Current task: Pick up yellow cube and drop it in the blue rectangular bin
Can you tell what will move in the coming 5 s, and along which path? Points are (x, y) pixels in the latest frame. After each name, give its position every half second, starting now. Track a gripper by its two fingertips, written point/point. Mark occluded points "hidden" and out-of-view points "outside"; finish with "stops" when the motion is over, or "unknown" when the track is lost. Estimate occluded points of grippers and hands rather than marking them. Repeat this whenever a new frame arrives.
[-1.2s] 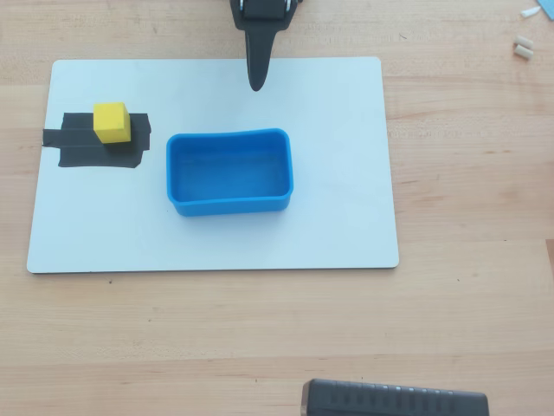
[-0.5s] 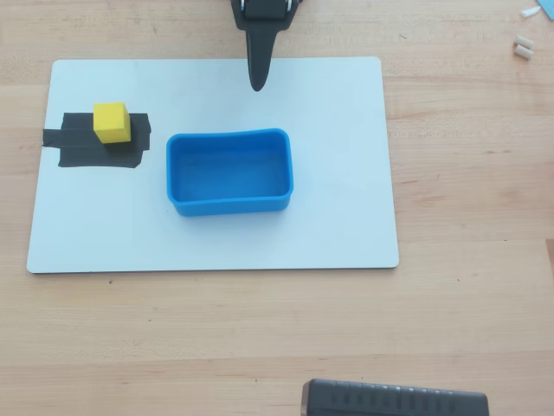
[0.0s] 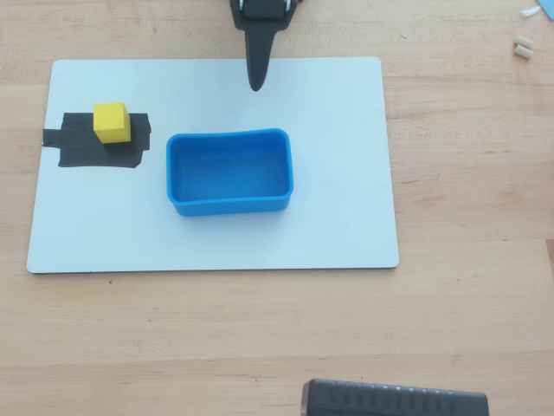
yellow cube: (112, 122) (112, 122) (112, 122) (112, 122) (112, 122) (112, 122) (111, 120) (129, 118) (173, 122) (217, 125) (226, 150)
gripper: (256, 90)/(256, 90) (228, 71)/(228, 71) (178, 64)/(178, 64) (125, 73)/(125, 73) (113, 88)/(113, 91) (113, 92)/(111, 129) (123, 107)/(123, 145) (129, 106)/(128, 130) (186, 90)/(186, 115) (225, 123)/(227, 144) (220, 136)/(222, 157)

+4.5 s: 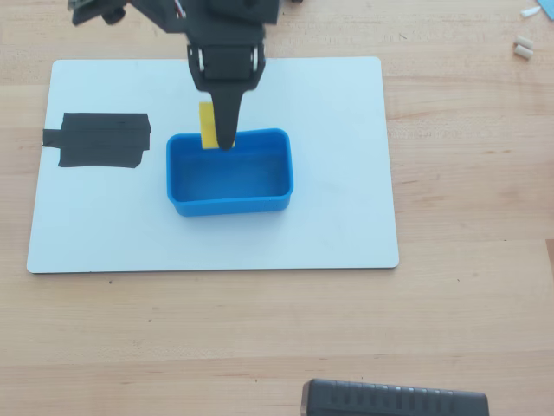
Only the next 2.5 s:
yellow cube: (217, 125) (226, 150) (235, 174) (237, 179) stops
gripper: (225, 123)/(227, 144) (220, 136)/(222, 157) (225, 104)/(227, 117) (245, 85)/(245, 85) (257, 90)/(257, 90) unknown

